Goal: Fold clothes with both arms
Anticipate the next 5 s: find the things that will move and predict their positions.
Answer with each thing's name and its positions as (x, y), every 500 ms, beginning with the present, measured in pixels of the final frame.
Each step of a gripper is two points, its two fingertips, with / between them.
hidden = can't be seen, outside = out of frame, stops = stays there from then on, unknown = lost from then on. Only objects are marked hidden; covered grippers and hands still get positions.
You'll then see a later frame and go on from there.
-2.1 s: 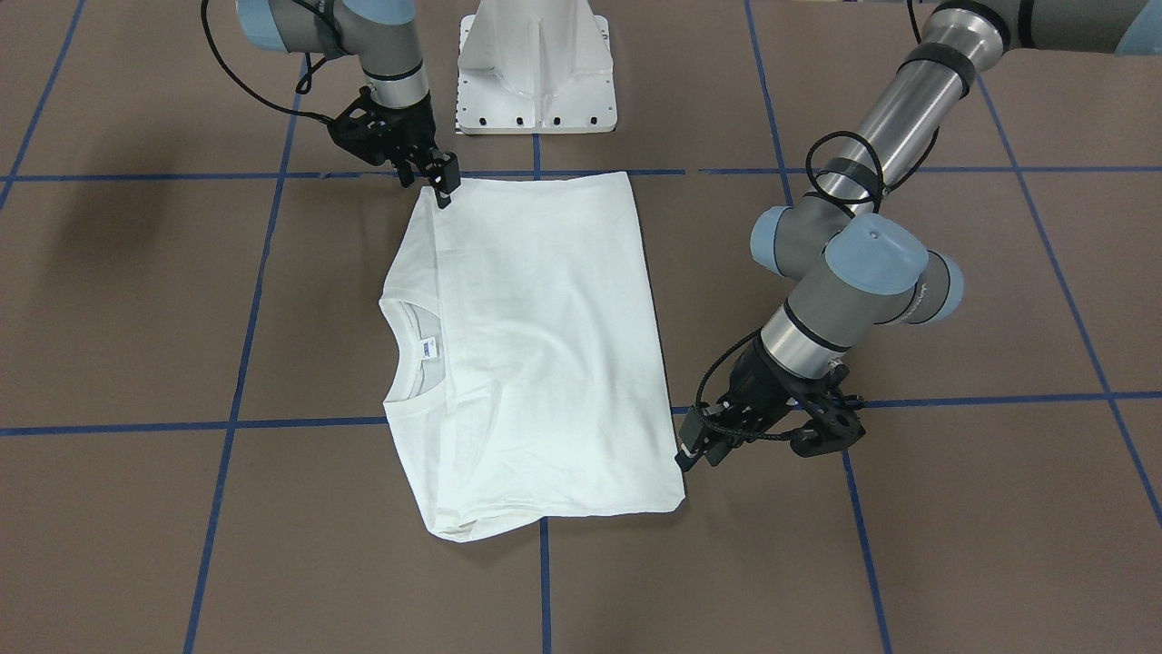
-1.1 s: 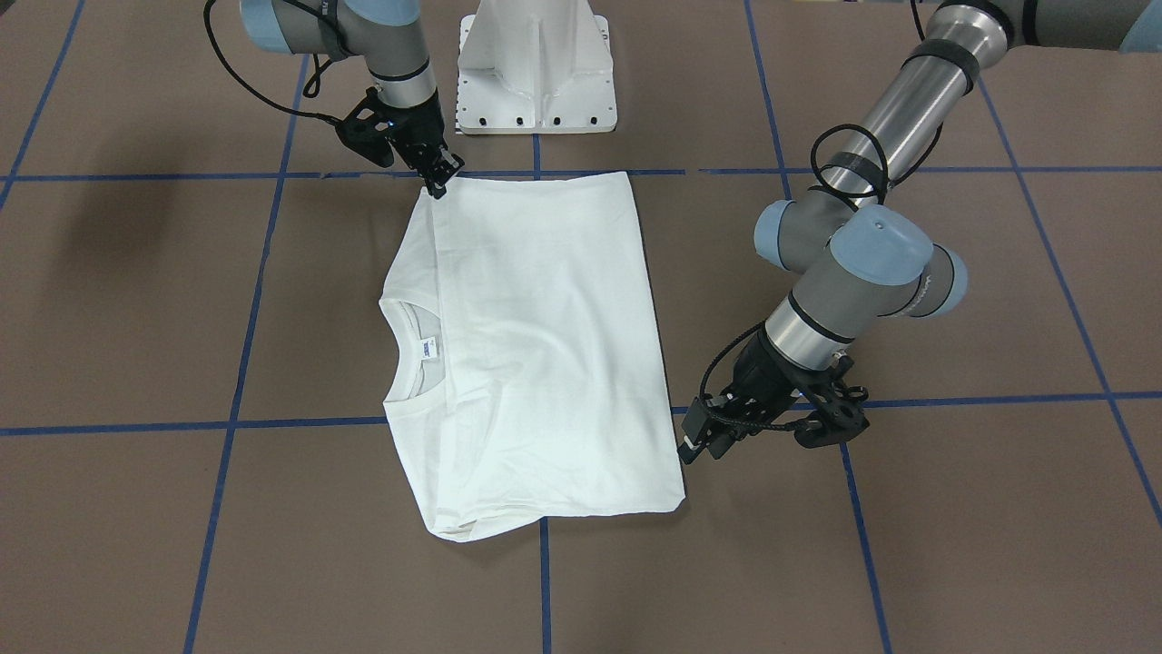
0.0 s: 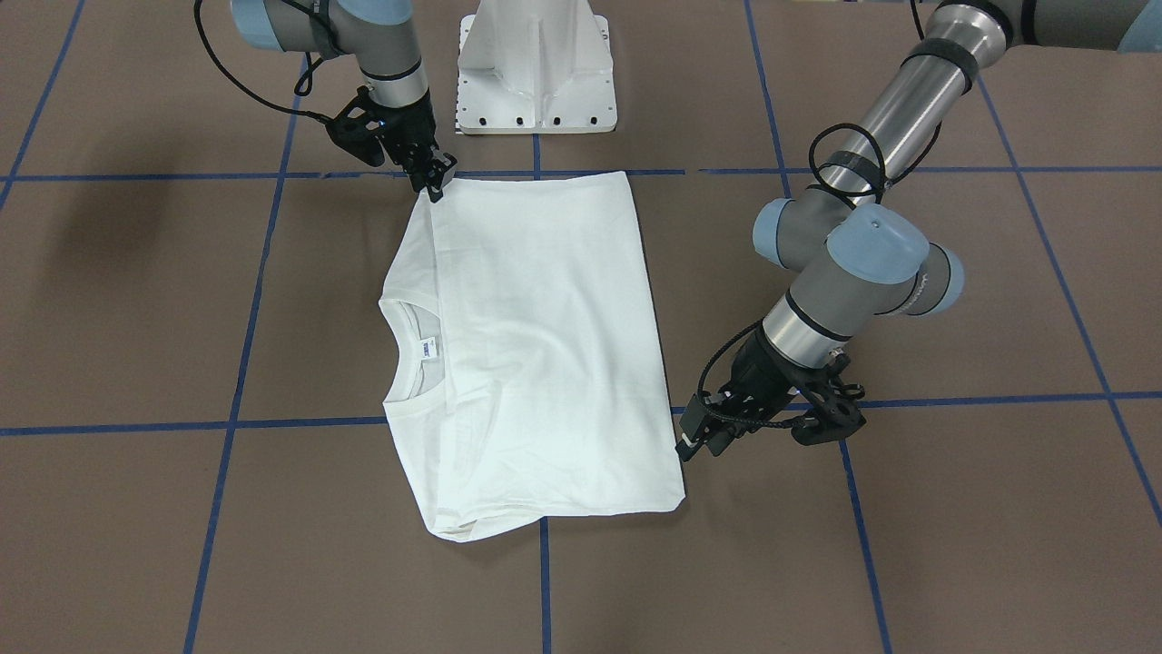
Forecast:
white t-shirt: (534, 347) (533, 347) (533, 347) (532, 347) (532, 343) (532, 340) (532, 340) (532, 340) (530, 325) (528, 321) (528, 341)
robot's left gripper: (709, 454)/(680, 458) (708, 454)/(679, 458) (708, 454)/(679, 458) (707, 453)/(678, 457) (707, 396)/(682, 399) (660, 243)/(638, 243) (639, 188)/(618, 191) (626, 182)/(621, 183) (618, 175)/(618, 175) (604, 115)/(604, 115) (615, 180)/(615, 180)
robot's right gripper: (436, 201)/(424, 194) (443, 202)/(415, 186) (442, 203)/(417, 188) (434, 198)/(428, 194) (438, 185)/(435, 183) (439, 175)/(436, 174) (439, 173)/(437, 171) (440, 171)/(438, 169) (441, 168)/(438, 167) (434, 131)/(431, 129) (424, 192)/(421, 191)

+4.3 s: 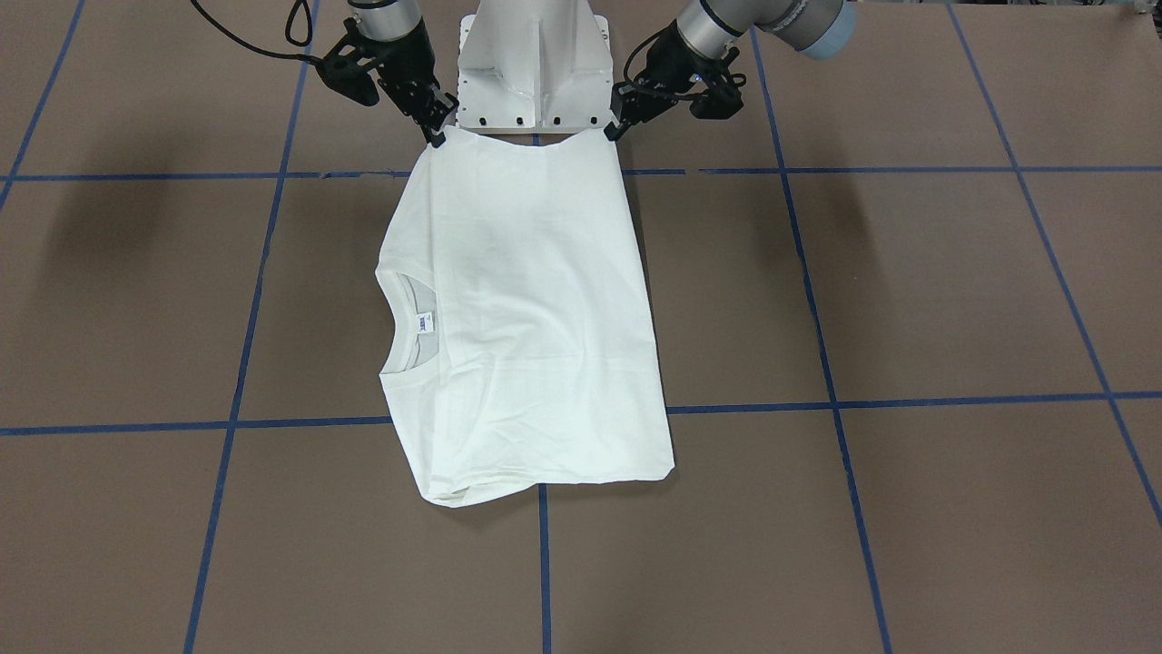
white t-shirt: (528, 314) (528, 334) (528, 355) (527, 365) stops
robot's left gripper: (605, 139)/(605, 139) (612, 129)/(612, 129) (627, 299)/(626, 299) (688, 428)/(685, 428) (740, 452)/(711, 455) (866, 456)/(831, 446) (1055, 449)/(1013, 434) outside outside outside outside
robot's right gripper: (439, 148)/(437, 147) (423, 147)/(421, 146) (417, 296)/(414, 294) (435, 449)/(415, 438) (382, 530)/(318, 503) (160, 522)/(79, 513) outside outside outside outside outside

